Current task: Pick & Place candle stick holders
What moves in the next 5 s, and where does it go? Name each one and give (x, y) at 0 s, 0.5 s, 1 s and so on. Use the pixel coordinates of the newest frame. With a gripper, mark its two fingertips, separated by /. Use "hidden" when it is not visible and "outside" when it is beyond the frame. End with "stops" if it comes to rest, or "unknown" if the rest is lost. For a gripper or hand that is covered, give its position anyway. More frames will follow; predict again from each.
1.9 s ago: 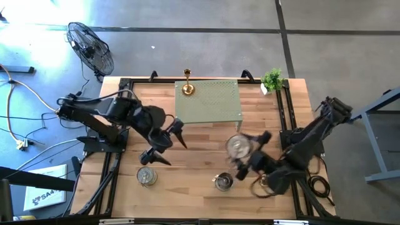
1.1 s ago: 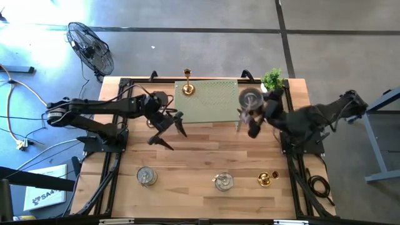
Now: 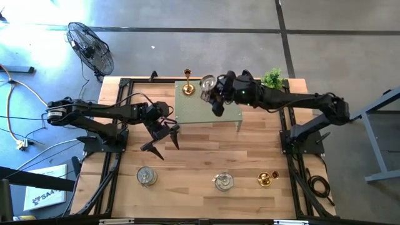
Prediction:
steel canister with clasp lid: (209, 88) (224, 88) (230, 87) (230, 85) (230, 84) (230, 85) (228, 86) stops
robot's right gripper: (203, 97)/(209, 84) (216, 95)/(222, 84) (222, 92)/(228, 82) (221, 90)/(227, 80) (220, 89)/(227, 80) (220, 91)/(227, 81) (219, 92)/(226, 81) (216, 91)/(223, 79) (218, 87)/(225, 76) (221, 87)/(228, 73) (231, 89)/(238, 74)

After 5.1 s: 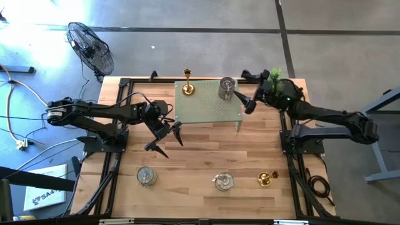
robot's left gripper: (183, 147)/(169, 158) (183, 146)/(170, 157) (185, 142)/(174, 154) (185, 141)/(174, 154) (185, 141)/(174, 154) (187, 137)/(178, 151) (188, 133)/(181, 147) (188, 129)/(183, 144) stops
robot's right gripper: (233, 91)/(241, 75) (241, 112)/(245, 96) (249, 124)/(254, 109) (254, 138)/(264, 127) (259, 155)/(272, 146) (264, 166)/(281, 161) (267, 174)/(286, 172) (264, 176)/(282, 171) (266, 178)/(284, 172) (263, 180)/(280, 174) (265, 179)/(281, 174)

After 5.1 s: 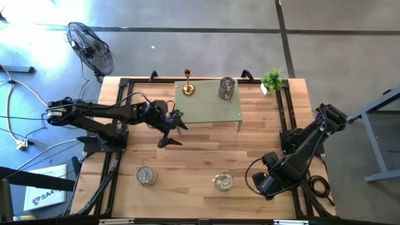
gold candlestick holder: (268, 178) hidden hidden hidden (258, 168) (252, 165) (241, 157) (224, 148) (207, 142) (198, 141) (197, 142)
robot's left gripper: (188, 130)/(182, 145) (187, 130)/(182, 145) (187, 132)/(181, 146) (187, 132)/(181, 147) (189, 133)/(182, 148) (193, 136)/(186, 153) (193, 138)/(187, 152) (195, 139)/(189, 153) (201, 138)/(195, 152) (203, 136)/(199, 150) (205, 134)/(202, 148)
robot's right gripper: (265, 179)/(281, 174) (267, 178)/(278, 174) (270, 176)/(276, 174) (267, 173)/(273, 170) (263, 168)/(268, 165) (257, 165)/(261, 161) (247, 155)/(252, 151) (230, 148)/(233, 143) (215, 142)/(218, 137) (206, 142)/(208, 136) (208, 143)/(210, 137)

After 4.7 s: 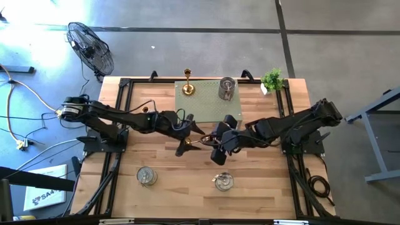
gold candlestick holder: (196, 141) (197, 142) (197, 142) (196, 141) (196, 142) (196, 142) (196, 141) (196, 140) (191, 132) (183, 119) (178, 107)
robot's left gripper: (205, 135)/(201, 149) (205, 134)/(202, 148) (204, 140)/(203, 142) (203, 140)/(203, 141) (203, 142)/(203, 143) (203, 141)/(203, 141) (203, 142)/(202, 142) (202, 142)/(202, 142) (197, 134)/(196, 134) (190, 120)/(190, 120) (182, 98)/(182, 99)
robot's right gripper: (206, 142)/(209, 136) (208, 143)/(210, 137) (208, 142)/(210, 136) (208, 144)/(210, 137) (205, 153)/(206, 144) (205, 153)/(208, 137) (205, 151)/(209, 133) (216, 152)/(221, 132) (225, 159)/(231, 139) (227, 161)/(235, 142) (227, 161)/(235, 142)

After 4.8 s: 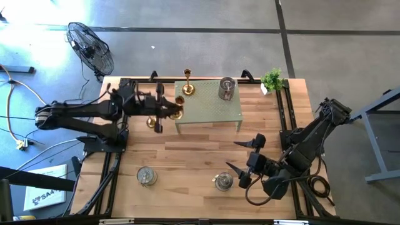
gold candlestick holder: (177, 109) (179, 102) (181, 95) (182, 88) (180, 91) (179, 93) (180, 94) (180, 95) stops
robot's left gripper: (184, 107)/(184, 108) (178, 87)/(178, 87) (184, 85)/(184, 85) (188, 87)/(188, 87) (183, 89)/(183, 89) (184, 92)/(184, 92) (187, 93)/(186, 94) (185, 96)/(185, 96) stops

